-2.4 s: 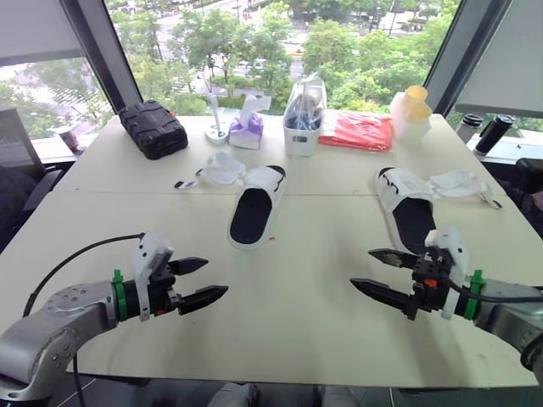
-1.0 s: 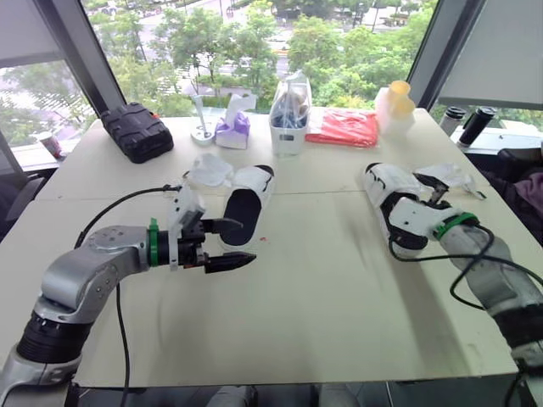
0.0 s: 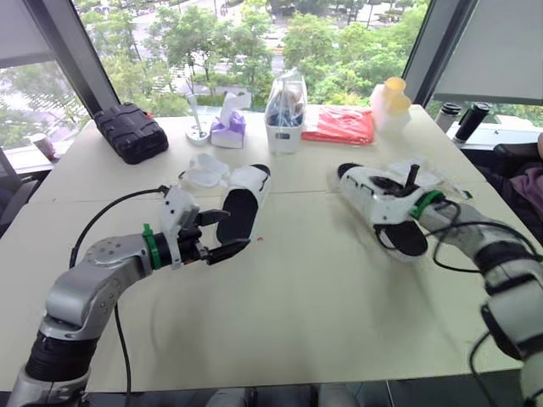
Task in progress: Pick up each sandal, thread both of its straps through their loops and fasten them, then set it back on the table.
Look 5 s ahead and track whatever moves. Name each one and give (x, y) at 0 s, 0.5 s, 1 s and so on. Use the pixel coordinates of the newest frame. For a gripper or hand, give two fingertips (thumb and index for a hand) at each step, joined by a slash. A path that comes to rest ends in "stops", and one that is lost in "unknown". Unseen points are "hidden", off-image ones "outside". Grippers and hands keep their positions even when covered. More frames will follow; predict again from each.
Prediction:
white sandal with black insole: (382, 209) (353, 258) (323, 275) (323, 276) (325, 277) stops
left gripper: (231, 214)/(251, 241) (240, 226)/(259, 254) (243, 233)/(261, 261) (245, 247)/(257, 271) (265, 278)/(266, 286) (276, 288)/(273, 293) (277, 288)/(274, 293) (277, 287)/(274, 292) (277, 286)/(274, 290) (277, 284)/(274, 288) (284, 271)/(281, 276)
right gripper: (369, 178)/(371, 187) (328, 249)/(326, 244) (300, 265)/(296, 260) (353, 239)/(353, 263) (383, 206)/(362, 228) (340, 205)/(346, 226) (334, 194)/(342, 215) (336, 194)/(336, 198) (301, 168)/(300, 171) (316, 263)/(325, 305) (322, 302)/(316, 331)
human hand: outside (529, 166)/(531, 176) (530, 167)/(532, 176) (529, 167)/(531, 176) (527, 170)/(528, 178) (531, 176)/(533, 185) (529, 177)/(531, 186) (534, 176)/(536, 184) (539, 180)/(541, 187) (539, 187)/(541, 194) outside

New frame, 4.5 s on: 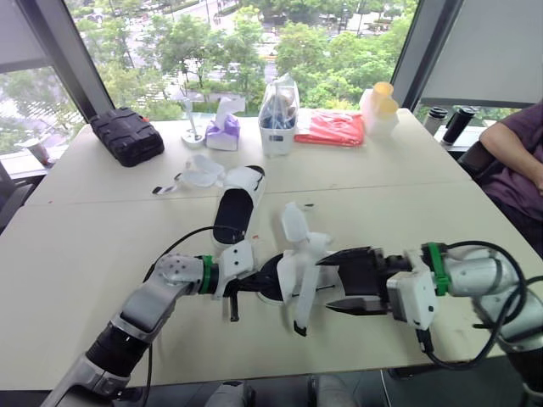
white sandal with black insole: (327, 276) (328, 276) (329, 276) (329, 276) (329, 276) (330, 276) (331, 276) (333, 279) (336, 286) (338, 286) (341, 287)
left gripper: (277, 284)/(274, 288) (284, 271)/(281, 276) (286, 267)/(283, 273) (285, 269)/(283, 275) (285, 269)/(283, 275) (286, 268)/(284, 274) (287, 268)/(284, 274) (288, 268)/(286, 274) (290, 269)/(288, 275) (291, 277)/(288, 283) (299, 291)/(295, 296)
right gripper: (316, 263)/(325, 305) (322, 302)/(316, 331) (319, 314)/(302, 335) (318, 298)/(305, 310) (324, 276)/(322, 278) (326, 273)/(324, 275) (328, 270)/(325, 272) (328, 274)/(325, 277) (324, 291)/(322, 293) (352, 254)/(347, 272) (352, 321)/(342, 342)

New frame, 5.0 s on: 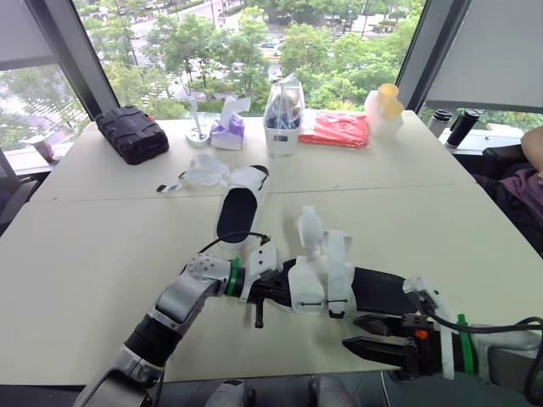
white sandal with black insole: (341, 287) (342, 285) (342, 284) (342, 285) (344, 287) (347, 288) (348, 288) (348, 288) (347, 283) (347, 279) (346, 274)
right gripper: (352, 321)/(342, 342) (336, 314)/(331, 323) (334, 331)/(332, 334) (343, 376)/(341, 379) (334, 350)/(332, 353) (326, 276)/(324, 279) (327, 256)/(324, 258) (327, 236)/(325, 238) (329, 228)/(326, 231) (330, 220)/(328, 224) (331, 214)/(329, 218)

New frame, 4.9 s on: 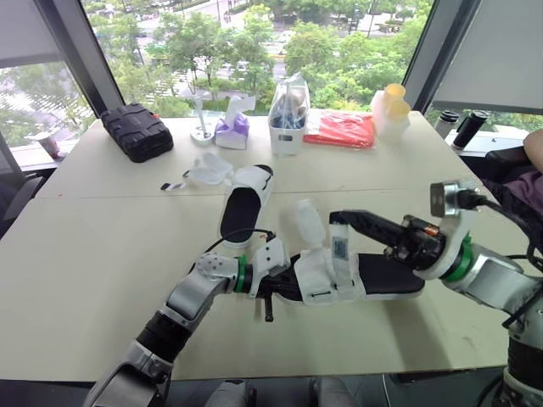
left gripper: (305, 287)/(302, 292) (305, 286)/(302, 291) (305, 286)/(302, 291) (305, 282)/(302, 287) (305, 274)/(302, 280) (304, 267)/(301, 273) stops
right gripper: (331, 214)/(329, 218) (332, 217)/(330, 220) (334, 219)/(331, 222) (328, 221)/(326, 223) (318, 221)/(316, 223) (309, 221)/(306, 224) (301, 216)/(299, 219) (296, 208)/(294, 210) (291, 200)/(289, 202) (288, 192)/(287, 194) (286, 184)/(284, 185)

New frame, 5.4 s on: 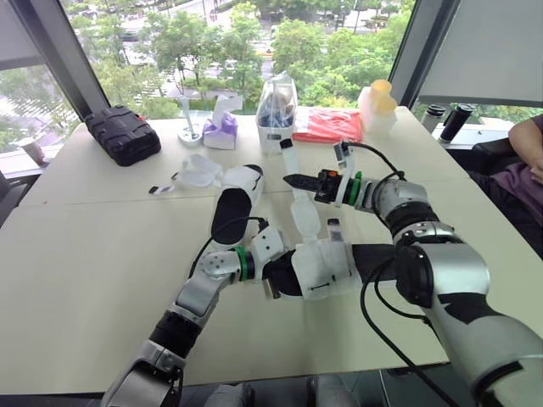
left gripper: (300, 266)/(298, 272) (300, 257)/(297, 263) (301, 252)/(298, 258) (303, 252)/(300, 258) (305, 254)/(302, 260) stops
right gripper: (284, 177)/(283, 179) (302, 198)/(300, 201) (302, 249)/(315, 287) (311, 287)/(312, 323) (323, 321)/(305, 346) (307, 305)/(296, 312) (293, 298)/(289, 299) (302, 258)/(299, 261) (306, 247)/(304, 250) (307, 255)/(305, 258) (309, 265)/(306, 268)

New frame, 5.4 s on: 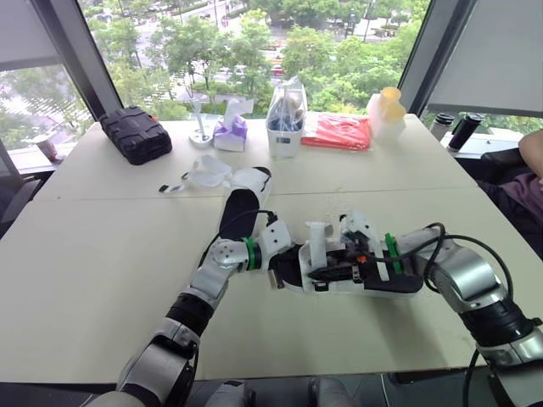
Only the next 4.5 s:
right gripper: (310, 273)/(307, 276) (338, 248)/(329, 269) (341, 309)/(329, 333) (332, 292)/(316, 309) (328, 285)/(314, 297) (321, 291)/(319, 293) (325, 334)/(319, 340) (344, 302)/(327, 321) (339, 282)/(321, 300) (331, 278)/(315, 295)
human hand: outside outside outside outside outside (511, 178)/(519, 191) (463, 164)/(471, 177) (467, 167)/(479, 181) (490, 190)/(501, 206) (482, 188)/(495, 204)

